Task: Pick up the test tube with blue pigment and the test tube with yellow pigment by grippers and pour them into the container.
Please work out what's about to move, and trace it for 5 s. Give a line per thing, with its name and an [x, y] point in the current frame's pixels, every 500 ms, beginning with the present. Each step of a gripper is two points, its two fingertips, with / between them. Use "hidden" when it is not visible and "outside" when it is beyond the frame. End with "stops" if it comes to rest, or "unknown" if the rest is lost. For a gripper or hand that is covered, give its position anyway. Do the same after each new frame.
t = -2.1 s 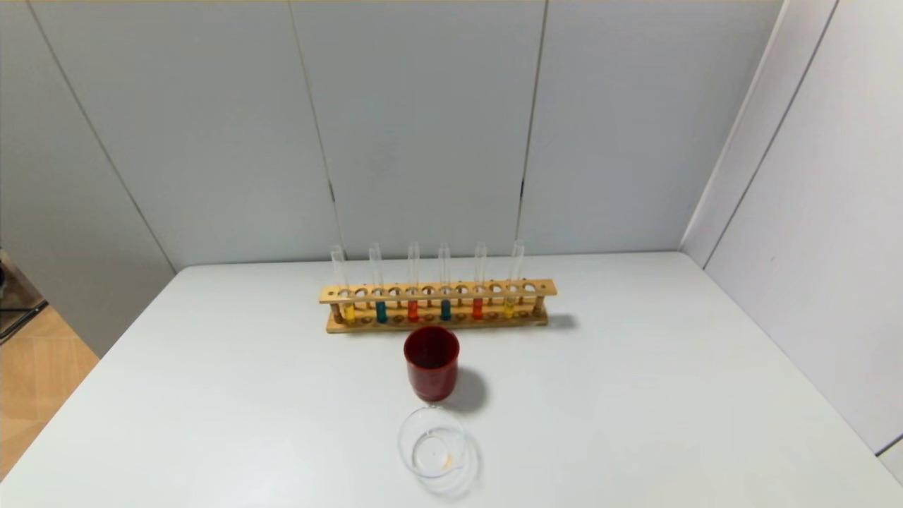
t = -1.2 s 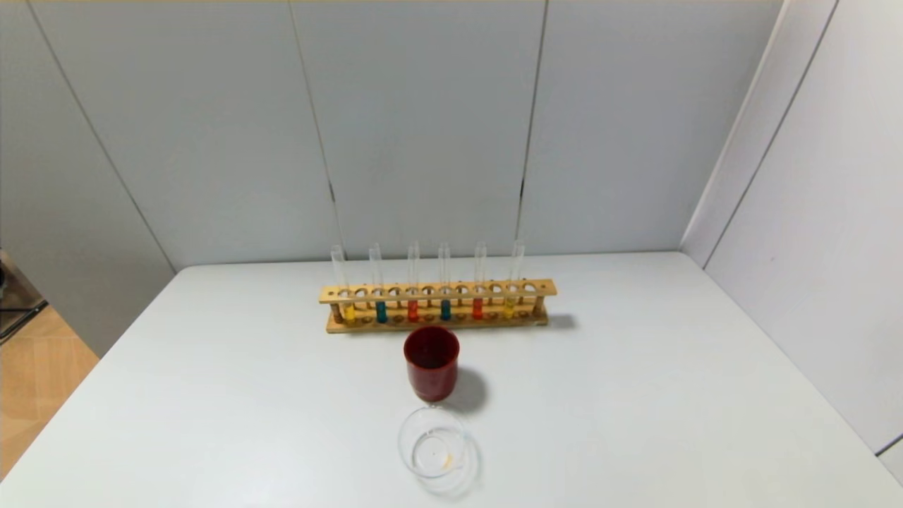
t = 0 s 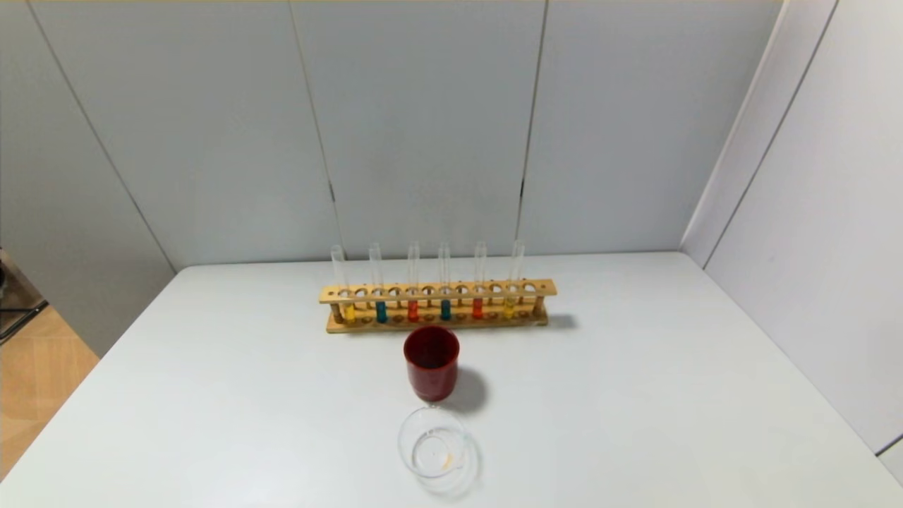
robot's left gripper: outside outside/[62, 170] [137, 197]/[208, 192] [224, 215]/[277, 232] [261, 250]/[305, 268] [284, 267]/[326, 287] [300, 268]/[340, 288] [307, 263]/[347, 280] [321, 263]/[359, 280] [323, 263]/[360, 279] [337, 268]/[354, 275]

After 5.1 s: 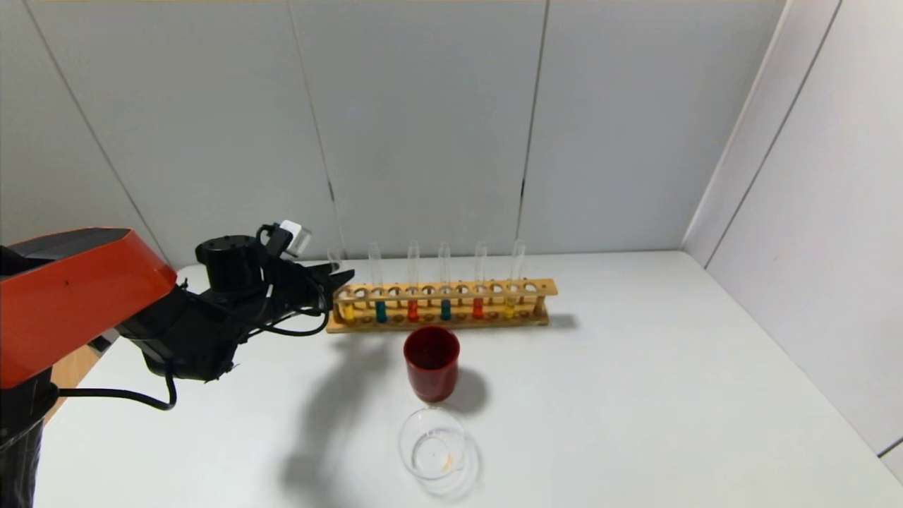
test tube with yellow liquid: [341, 284] [338, 267] [334, 250] [290, 267] [245, 283] [206, 302] [249, 347] [287, 385] [307, 394] [329, 397] [341, 399]
robot's left gripper: [340, 269]/[353, 274] [353, 271]/[359, 274] [339, 238]/[346, 240] [307, 173]/[315, 176] [263, 177]/[274, 181] [219, 277]/[231, 285] [267, 335]/[278, 346] [306, 366]/[315, 378] [336, 380]/[343, 392] [354, 378]/[360, 391] [363, 390]/[366, 404]

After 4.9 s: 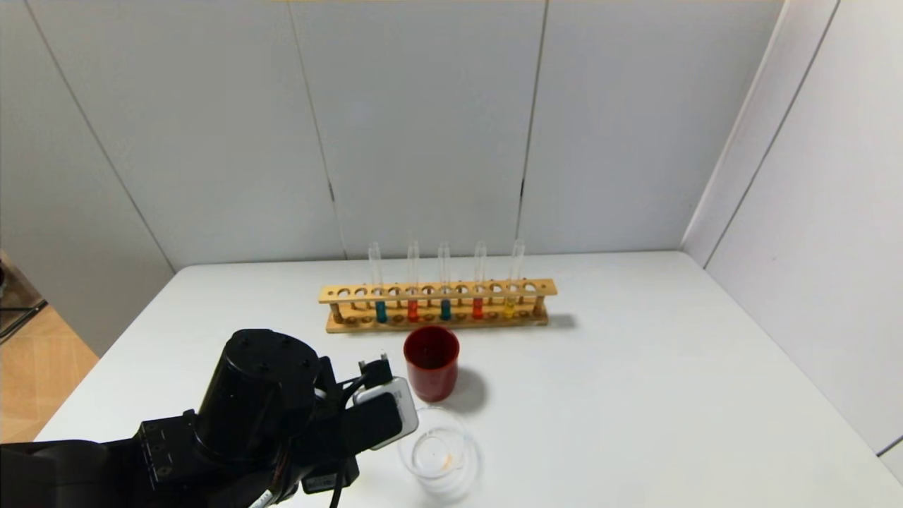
test tube with yellow liquid: [340, 399] [344, 397] [349, 394] [353, 391] [358, 386] [360, 385] [362, 386] [365, 385] [368, 382] stops
robot's left gripper: [362, 390]/[366, 403] [361, 387]/[363, 400] [373, 388]/[374, 401] [376, 385]/[376, 398] [383, 375]/[382, 388] [385, 381]/[383, 393] [386, 385]/[383, 397] [386, 387]/[383, 399] [393, 384]/[390, 395] stops

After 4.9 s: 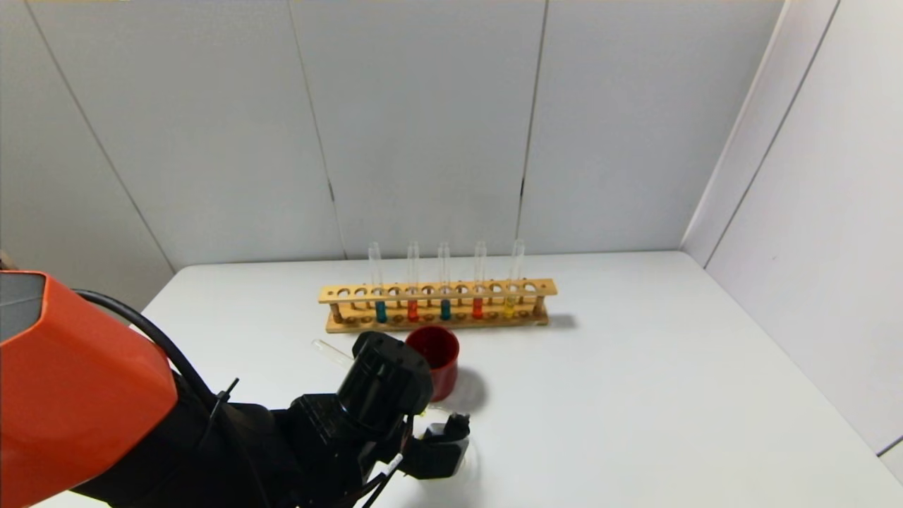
test tube with yellow liquid: [370, 378] [371, 372] [369, 368] [368, 367] [368, 367] [368, 368] [370, 369] [372, 372] [369, 371] [359, 372] [341, 382]
robot's left gripper: [396, 380]/[391, 391] [397, 374]/[392, 385] [394, 373]/[389, 383] [391, 371]/[385, 381] [391, 372]/[385, 382] [391, 374]/[385, 384] [393, 376]/[387, 386] [391, 377]/[384, 387] [389, 380]/[382, 390] [382, 373]/[377, 384] [345, 378]/[347, 391]

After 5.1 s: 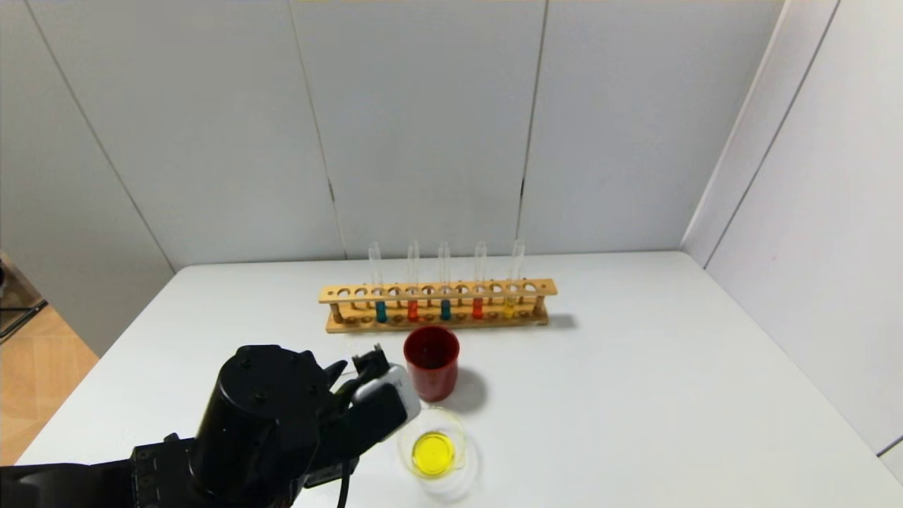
test tube with yellow liquid: [336, 385] hidden hidden hidden hidden hidden hidden hidden [451, 350] stops
robot's left gripper: [344, 375]/[349, 388] [359, 324]/[371, 332] [392, 281]/[404, 285] [428, 268]/[439, 272] [458, 297]/[469, 302] [469, 316]/[480, 321] [456, 310]/[496, 328] [442, 290]/[508, 319] [397, 209]/[481, 237] [244, 247]/[343, 290] [164, 307]/[271, 322]

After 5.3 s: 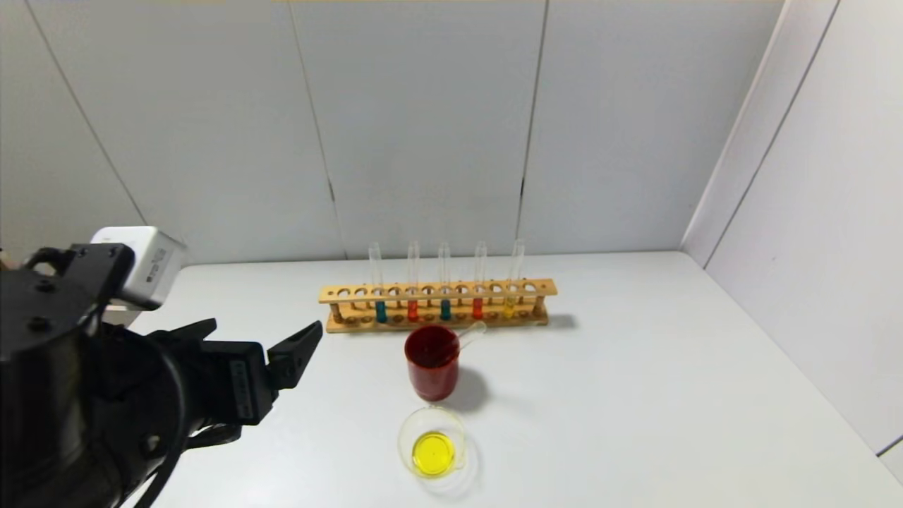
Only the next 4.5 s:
test tube with blue liquid: [378, 282] [378, 282] [378, 282] [378, 282] [378, 282] [378, 282] [377, 282] [377, 281] [372, 268] [357, 227]
robot's left gripper: [210, 328]/[308, 331] [291, 304]/[371, 304] [327, 280]/[393, 282] [327, 285]/[388, 286] [343, 276]/[400, 276] [350, 271]/[405, 271] [355, 271]/[405, 272] [373, 270]/[386, 270] [372, 256]/[380, 256] [356, 220]/[366, 220]

